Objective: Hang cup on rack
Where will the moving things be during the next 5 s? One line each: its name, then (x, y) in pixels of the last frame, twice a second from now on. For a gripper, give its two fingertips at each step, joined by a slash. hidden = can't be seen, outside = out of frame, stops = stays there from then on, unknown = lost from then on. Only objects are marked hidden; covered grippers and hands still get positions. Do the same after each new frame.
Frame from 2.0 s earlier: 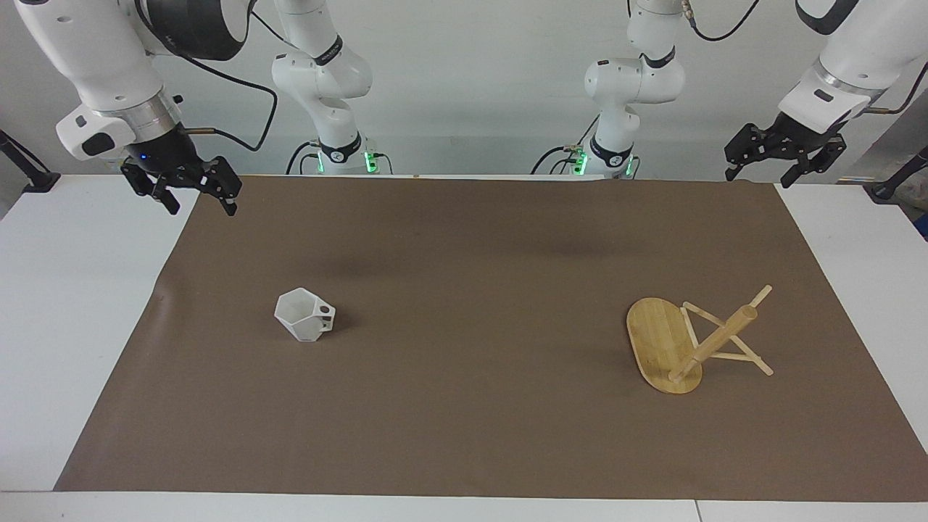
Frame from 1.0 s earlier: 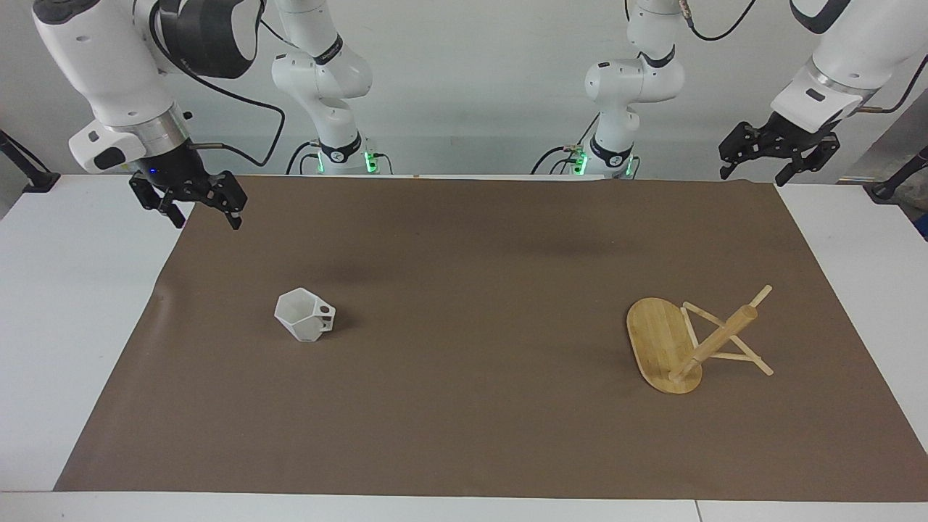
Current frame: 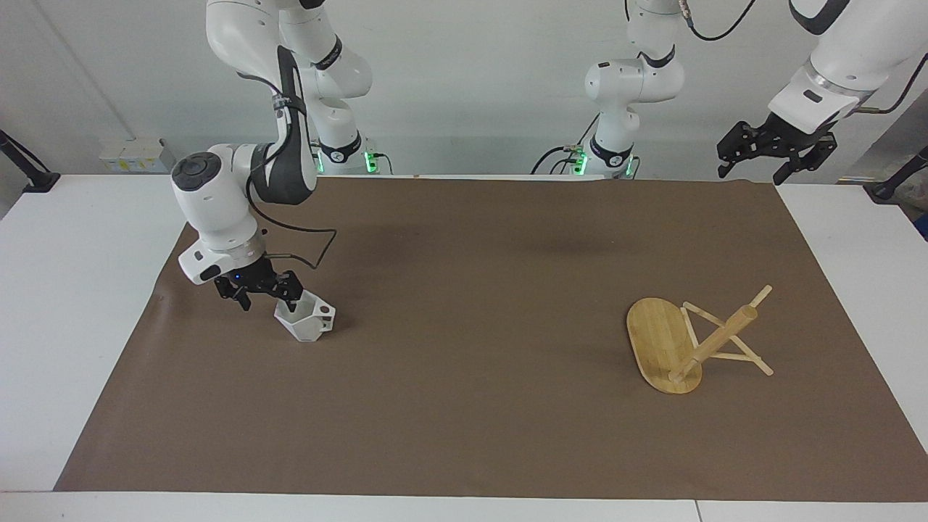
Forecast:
white hexagonal cup: (304, 315) (304, 315) (302, 316) (314, 304) (358, 248) (494, 173) (550, 155) (566, 168) (591, 175) (600, 177) (600, 177)
robot's left gripper: (725, 173)/(776, 179) (725, 173)/(777, 179) (725, 173)/(777, 179) (725, 173)/(777, 179) (721, 169)/(772, 175) (706, 165)/(757, 172) (713, 166)/(765, 176) (709, 166)/(758, 195) (673, 158)/(712, 199) (655, 145)/(684, 188) (643, 147)/(668, 188)
robot's right gripper: (248, 308)/(291, 309) (264, 311)/(290, 313) (279, 313)/(281, 313) (290, 304)/(291, 304) (334, 248)/(336, 248) (454, 192)/(455, 191) (521, 168)/(523, 167) (556, 192)/(557, 191) (573, 188)/(574, 187) stops

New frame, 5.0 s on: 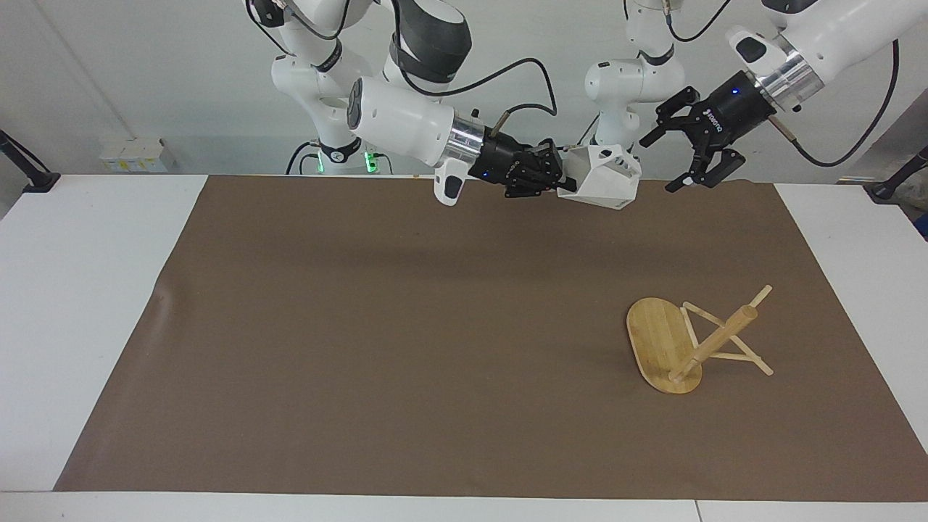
white hexagonal cup: (600, 177) (600, 177) (600, 177) (600, 177) (600, 177) (600, 177) (598, 177) (596, 180) (600, 191) (609, 215) (628, 240)
robot's left gripper: (644, 146)/(669, 187) (638, 153)/(666, 193) (619, 166)/(644, 207) (613, 179)/(639, 220) (605, 177)/(630, 218) (598, 178)/(616, 211) (597, 178)/(615, 211) (598, 179)/(616, 211) (601, 192)/(622, 223) (607, 213)/(631, 240) (624, 232)/(655, 254)
robot's right gripper: (573, 189)/(574, 187) (573, 189)/(574, 188) (573, 189)/(574, 188) (573, 189)/(574, 188) (573, 190)/(574, 189) (571, 191)/(573, 190) (571, 191)/(572, 190) (570, 192)/(573, 189) (554, 201)/(582, 177) (528, 223)/(564, 196) (447, 260)/(490, 239)

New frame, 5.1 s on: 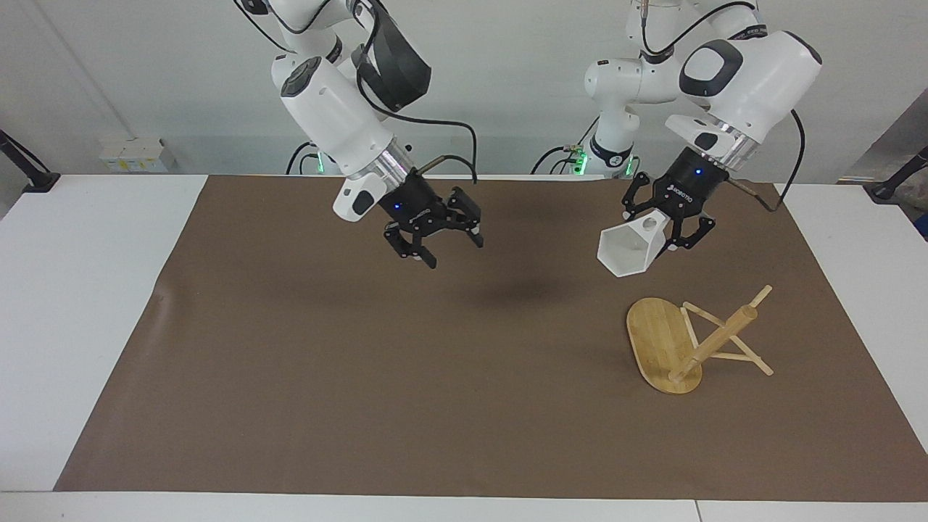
white hexagonal cup: (632, 245) (644, 274) (647, 310) (665, 319) (686, 327) (690, 338) stops
robot's left gripper: (626, 239)/(658, 260) (629, 280)/(662, 296) (628, 300)/(661, 313) (638, 304)/(669, 315) (658, 313)/(686, 319) (657, 306)/(693, 313) (678, 277)/(722, 284) (700, 213)/(749, 220) (727, 191)/(778, 193) (719, 187)/(770, 188) unknown
robot's right gripper: (426, 268)/(470, 250) (302, 283)/(348, 280) (208, 271)/(255, 273) (194, 243)/(242, 246) (182, 219)/(232, 223) (180, 202)/(230, 206) (187, 201)/(235, 206) (186, 201)/(235, 206) (162, 208)/(211, 215) (155, 209)/(207, 215) unknown

